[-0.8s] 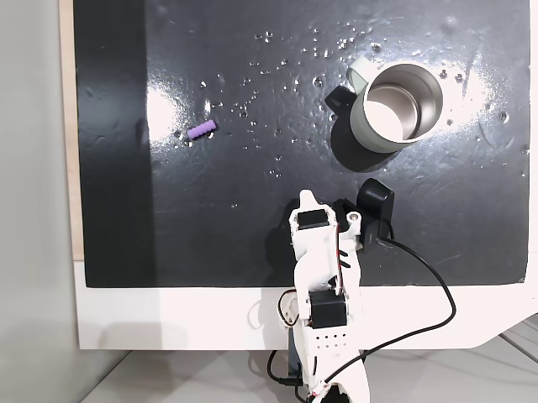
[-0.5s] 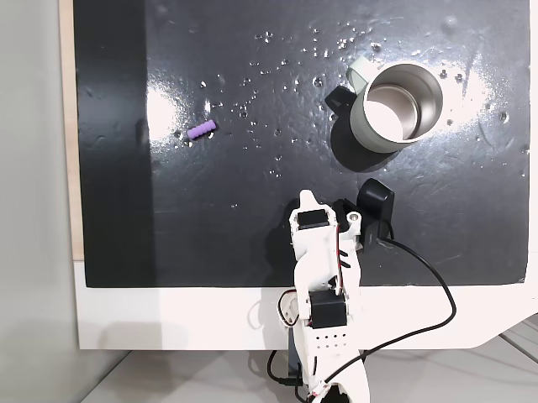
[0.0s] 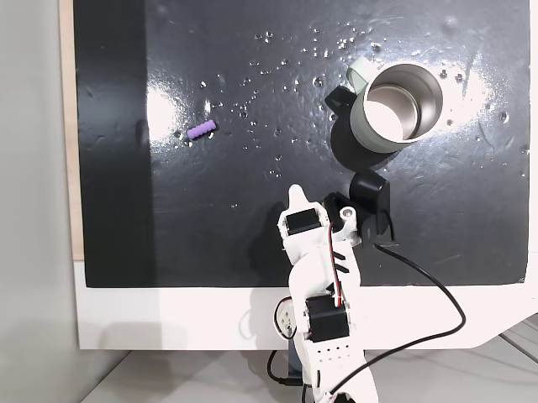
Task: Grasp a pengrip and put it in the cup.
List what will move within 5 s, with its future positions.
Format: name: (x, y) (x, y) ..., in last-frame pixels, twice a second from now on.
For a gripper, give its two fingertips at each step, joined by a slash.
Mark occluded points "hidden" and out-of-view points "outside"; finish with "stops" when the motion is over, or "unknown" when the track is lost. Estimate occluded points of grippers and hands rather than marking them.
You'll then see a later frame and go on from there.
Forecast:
gripper: (301, 186)/(301, 186) (263, 156)/(263, 156) (242, 119)/(242, 119) (241, 110)/(241, 110) (238, 111)/(237, 109) (222, 123)/(218, 102) (208, 130)/(200, 107) (200, 137)/(199, 136) (220, 113)/(220, 112) (311, 95)/(311, 93) (398, 105)/(398, 104)

